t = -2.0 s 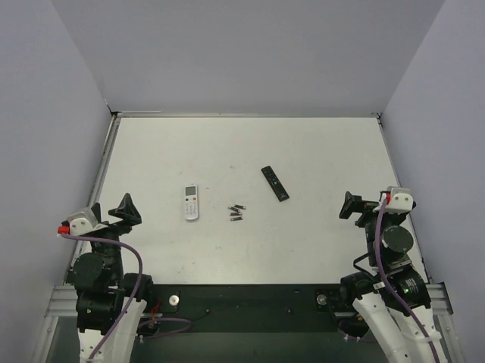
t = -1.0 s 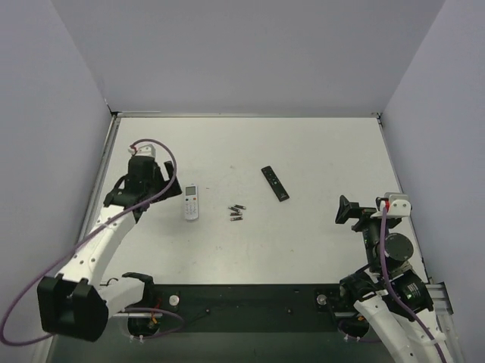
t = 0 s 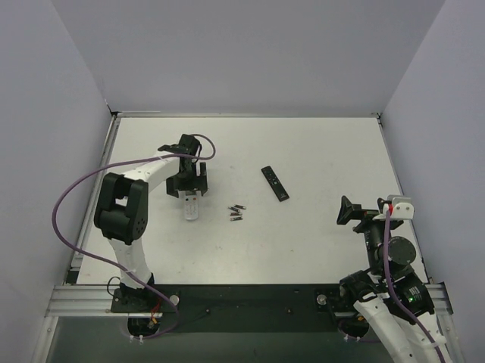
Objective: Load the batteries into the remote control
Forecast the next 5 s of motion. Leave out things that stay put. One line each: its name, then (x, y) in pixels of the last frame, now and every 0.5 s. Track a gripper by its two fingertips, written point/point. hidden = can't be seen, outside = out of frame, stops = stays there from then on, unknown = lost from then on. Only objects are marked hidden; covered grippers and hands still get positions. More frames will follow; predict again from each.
white remote control: (191, 202) (191, 202) (191, 202) (200, 202) (216, 197) (218, 197) (215, 197) (217, 198) (221, 201) (230, 200) (230, 201)
robot's left gripper: (178, 197)/(202, 195) (181, 198)/(201, 196) (184, 201)/(197, 199) (193, 201)/(207, 198) (216, 194)/(223, 191) (219, 190)/(220, 191) (217, 188)/(217, 193) (219, 188)/(219, 194) (214, 183)/(217, 192) (215, 188)/(228, 188) (226, 193)/(238, 192)
robot's right gripper: (343, 196)/(375, 197) (344, 196)/(376, 197) (343, 196)/(375, 197) (318, 195)/(347, 190) (272, 208)/(290, 194) (244, 218)/(255, 198) (224, 216)/(231, 203) (216, 221)/(218, 213) (221, 221)/(224, 214) (233, 218)/(239, 211) (234, 216)/(241, 208)

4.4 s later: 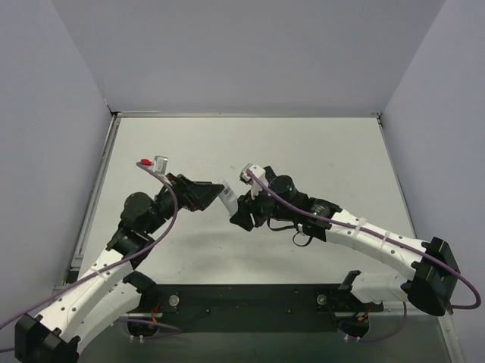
white remote control: (230, 200) (230, 201) (230, 201) (230, 205) (228, 215) (227, 224) stops
robot's left gripper: (211, 183)/(222, 185) (226, 193)/(239, 192) (225, 189)/(233, 187) (230, 189)/(233, 189) (222, 199)/(226, 197) (227, 212)/(230, 210) stops
robot's right gripper: (232, 219)/(238, 211) (234, 216)/(240, 208) (234, 217)/(241, 209) (234, 218)/(242, 211) (236, 225)/(248, 200) (238, 240)/(241, 218) (236, 240)/(237, 224) (236, 238)/(237, 227) (237, 235)/(237, 229) (239, 233)/(239, 230) (240, 229)/(241, 226)

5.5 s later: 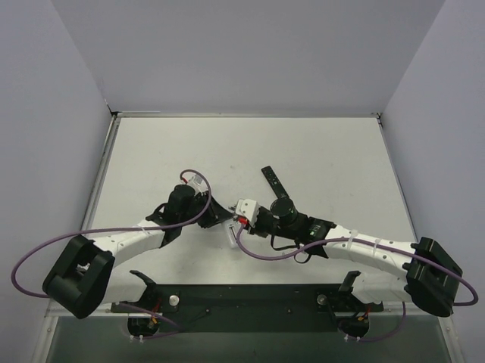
white remote control: (230, 228) (224, 222) (209, 222) (200, 229) (196, 234) (196, 234) (198, 235) (203, 229) (206, 221) stops
small black battery: hidden (236, 219) (236, 219) (236, 219) hidden hidden hidden hidden (228, 207) (219, 216) (213, 222)
robot's left gripper: (228, 217)/(232, 215) (220, 211)/(225, 208) (206, 210)/(210, 209) (192, 217)/(196, 215) (188, 222)/(192, 220) (188, 223)/(192, 221) (190, 224)/(194, 222) (198, 218)/(201, 217) (203, 210)/(206, 210) (202, 207)/(204, 207) (201, 206)/(202, 206)
robot's right gripper: (240, 222)/(241, 219) (256, 223)/(260, 217) (261, 222)/(282, 209) (239, 223)/(247, 215) (232, 224)/(236, 218) (232, 223)/(234, 218) (232, 225)/(232, 225) (237, 222)/(237, 222) (223, 207)/(223, 207) (212, 219)/(212, 219) (211, 220)/(211, 220)

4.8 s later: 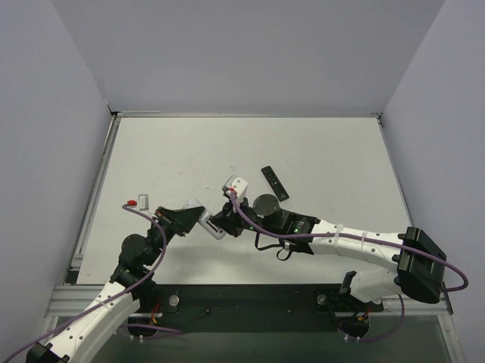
white remote control: (206, 219) (205, 219) (204, 218) (204, 218) (203, 218) (203, 218) (207, 218) (215, 217) (219, 219) (222, 222) (223, 222)
small black battery: (213, 222) (212, 223) (211, 223) (211, 223) (210, 223) (210, 223) (213, 224) (218, 224) (222, 229) (224, 233) (224, 232)
robot's left gripper: (201, 206)/(203, 206) (200, 207)/(202, 206) (200, 206)/(202, 205) (200, 206)/(202, 205) (199, 206)/(201, 205) (198, 206)/(201, 205) (201, 206)/(203, 205) (211, 203)/(214, 202) (220, 206)/(223, 206) (224, 209)/(226, 210) (225, 208)/(227, 209)
robot's right gripper: (212, 220)/(212, 220) (210, 222)/(210, 222) (210, 220)/(210, 220) (210, 218)/(210, 218) (209, 220)/(210, 219) (209, 221)/(210, 218) (211, 226)/(218, 215) (232, 221)/(238, 204) (231, 228)/(232, 215) (227, 228)/(226, 223) (226, 229)/(226, 225)

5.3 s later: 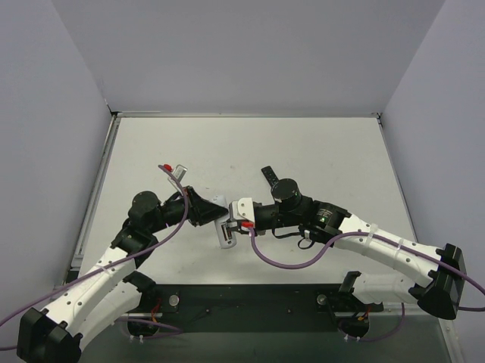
white remote control: (224, 222) (224, 222) (224, 222) (224, 222) (224, 221) (222, 218) (219, 215) (218, 215) (215, 220) (207, 227) (200, 231)
small black battery: (225, 232) (225, 233) (226, 233) (226, 233) (226, 232) (224, 228) (222, 224) (221, 224) (218, 229) (211, 235) (205, 238)
robot's left gripper: (225, 208)/(228, 209) (226, 209)/(228, 210) (226, 209)/(229, 210) (226, 209)/(228, 210) (226, 208)/(228, 208) (224, 205)/(226, 205) (220, 200)/(221, 200) (218, 199)/(220, 199) (216, 203)/(218, 204) (203, 218)/(207, 218) (195, 220)/(199, 219)
robot's right gripper: (226, 228)/(226, 224) (226, 227)/(226, 223) (225, 228)/(225, 224) (225, 227)/(224, 225) (224, 226)/(224, 225) (222, 223)/(222, 222) (221, 216)/(221, 215) (221, 217)/(221, 213) (226, 224)/(227, 211) (239, 205)/(246, 195) (238, 211)/(241, 207)

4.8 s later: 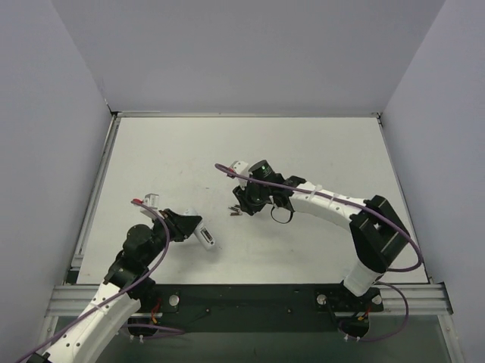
white remote control: (201, 230) (200, 233) (199, 234) (199, 234) (199, 234) (201, 229) (202, 222) (201, 219) (202, 217) stops
small black battery: (205, 237) (204, 240) (204, 240) (204, 241) (204, 241) (207, 236) (207, 228) (206, 225) (208, 223) hidden hidden
robot's left gripper: (196, 217)/(200, 217) (195, 222)/(199, 221) (195, 223)/(199, 221) (195, 223)/(199, 222) (195, 223)/(199, 222) (197, 219)/(200, 218) (196, 211)/(198, 210) (196, 208)/(198, 207) stops
robot's right gripper: (241, 209)/(245, 205) (237, 215)/(239, 211) (238, 219)/(240, 215) (235, 220)/(237, 217) (233, 217)/(234, 216) (231, 219)/(231, 219) (221, 233)/(221, 233) (216, 234)/(216, 234) (215, 231)/(215, 231) (211, 231)/(213, 228) (210, 231)/(212, 227)

